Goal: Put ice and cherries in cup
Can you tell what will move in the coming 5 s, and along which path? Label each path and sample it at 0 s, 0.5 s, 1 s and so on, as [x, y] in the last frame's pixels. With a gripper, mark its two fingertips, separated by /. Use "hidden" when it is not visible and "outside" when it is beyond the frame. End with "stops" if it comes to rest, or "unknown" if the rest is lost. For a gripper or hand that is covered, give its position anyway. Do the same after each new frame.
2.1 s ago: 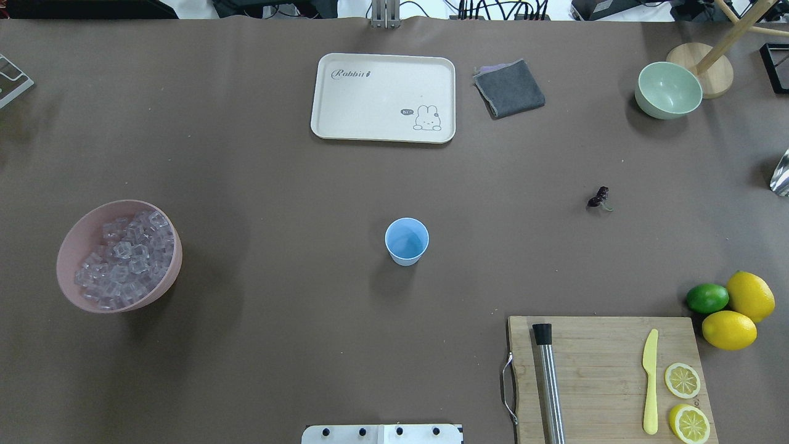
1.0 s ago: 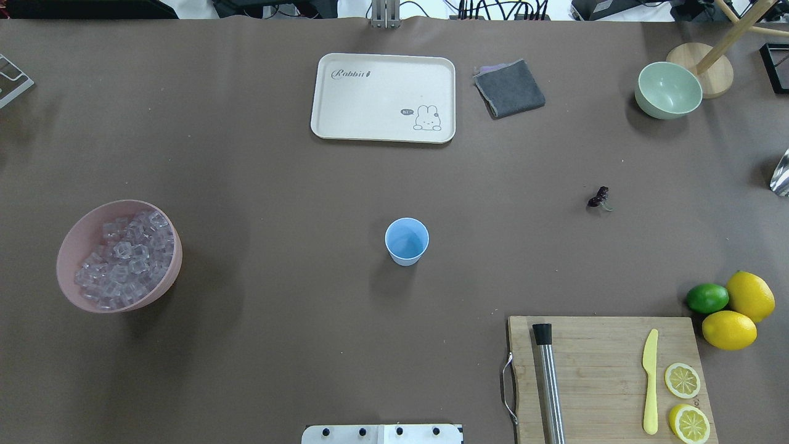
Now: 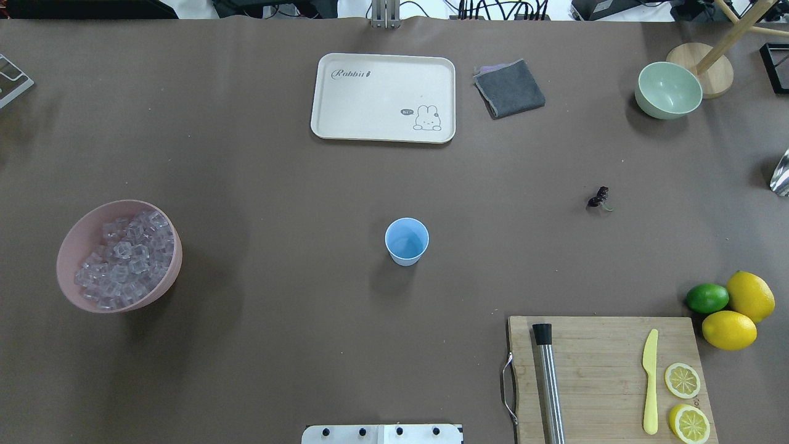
robot's left gripper: outside outside outside outside outside outside/[44, 179] [72, 194]/[114, 211] [118, 206]/[150, 220] [127, 206]/[156, 218] [129, 205]/[158, 217] [133, 205]/[159, 215]

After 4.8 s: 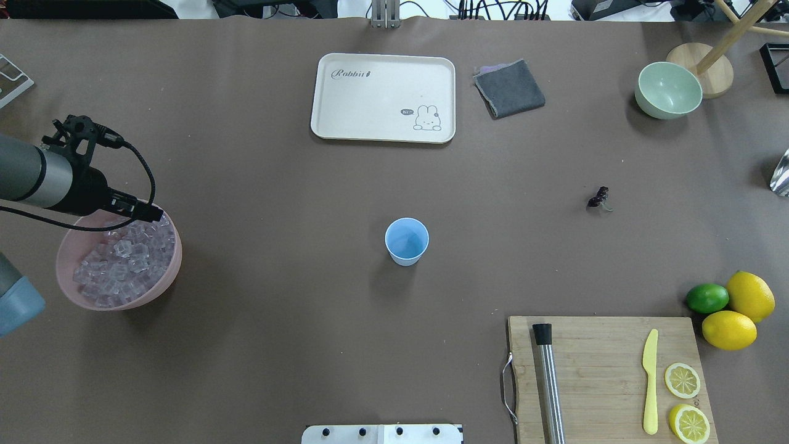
robot's left gripper: [132, 204]/[160, 215] [132, 205]/[158, 215] [129, 205]/[155, 216] [117, 207]/[152, 221] [124, 213]/[158, 229] [129, 217]/[163, 233] [130, 219]/[164, 235] [130, 221]/[164, 237] [135, 222]/[169, 238] [141, 223]/[175, 240] [148, 225]/[174, 238]

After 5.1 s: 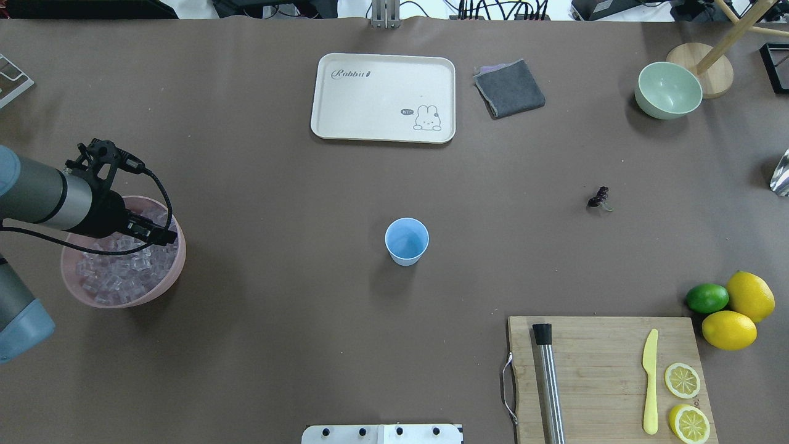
robot's left gripper: [149, 226]/[174, 238] [154, 229]/[168, 236] [156, 232]/[157, 233] [139, 224]/[168, 237] [129, 222]/[167, 239] [130, 224]/[167, 241] [134, 225]/[171, 242] [135, 226]/[171, 242] [135, 229]/[167, 243] [140, 233]/[163, 243] [151, 236]/[155, 237]

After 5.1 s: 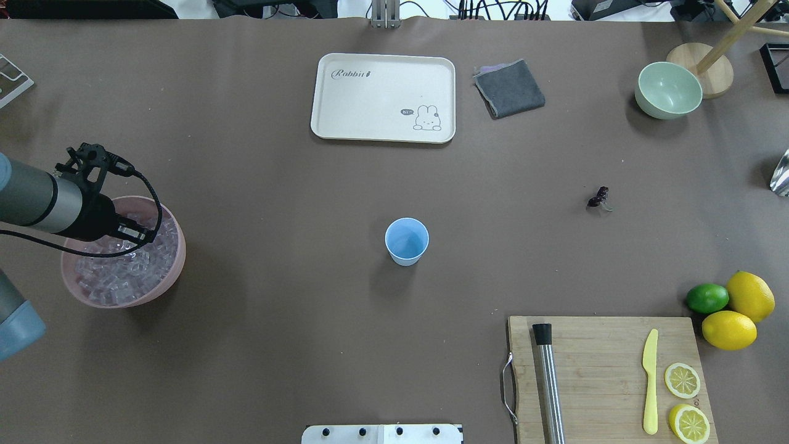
robot's left gripper: [151, 236]/[153, 236] [137, 234]/[148, 239] [106, 220]/[138, 232] [110, 223]/[136, 232] [110, 227]/[139, 232] [112, 238]/[142, 242] [112, 245]/[140, 248] [116, 245]/[143, 248] [117, 245]/[144, 247] [119, 248]/[147, 251] [121, 250]/[148, 253]

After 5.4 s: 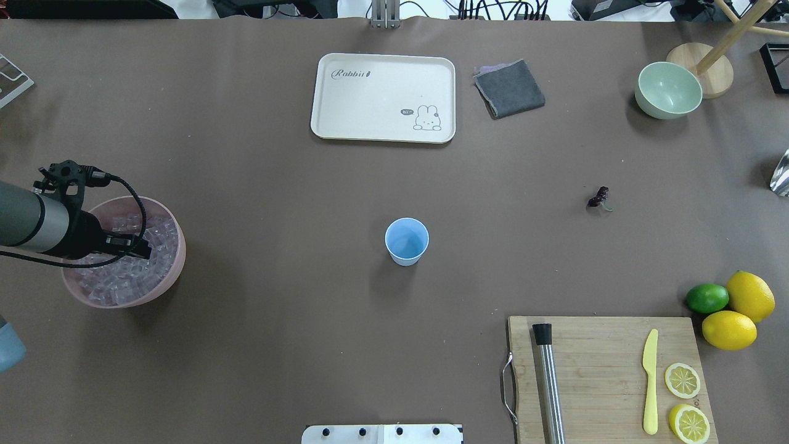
clear ice cube: [145, 257] [142, 254] [139, 254] [130, 227] [282, 207] [390, 245] [414, 253] [413, 249] [402, 244] stops
robot's left gripper: [123, 251]/[146, 253] [122, 248]/[143, 251] [104, 240]/[126, 242] [131, 202]/[153, 204] [271, 200]/[294, 200] [372, 241]/[396, 241] [388, 244]/[411, 244] [394, 243]/[416, 243] [386, 240]/[426, 239] [356, 214]/[409, 212] [226, 186]/[279, 189]

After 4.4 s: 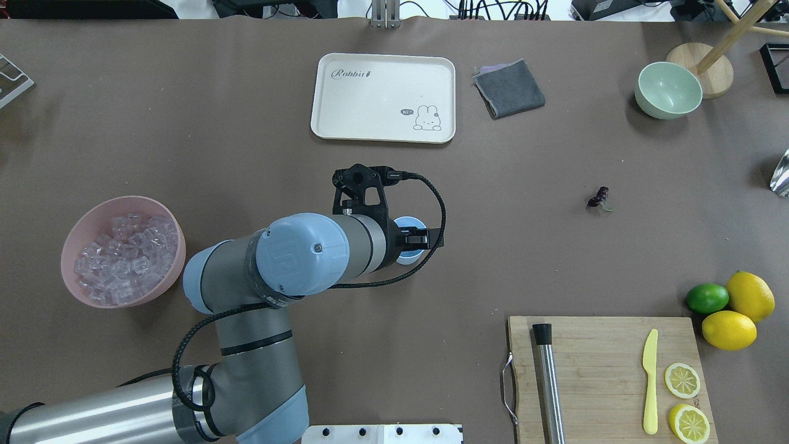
robot's left gripper: [372, 226]/[423, 224] [256, 184]/[309, 186] [152, 214]/[205, 216] [96, 248]/[146, 250] [96, 260]/[142, 262] [107, 266]/[146, 269] [117, 278]/[151, 281] [118, 279]/[147, 283] [102, 283]/[131, 288] stops

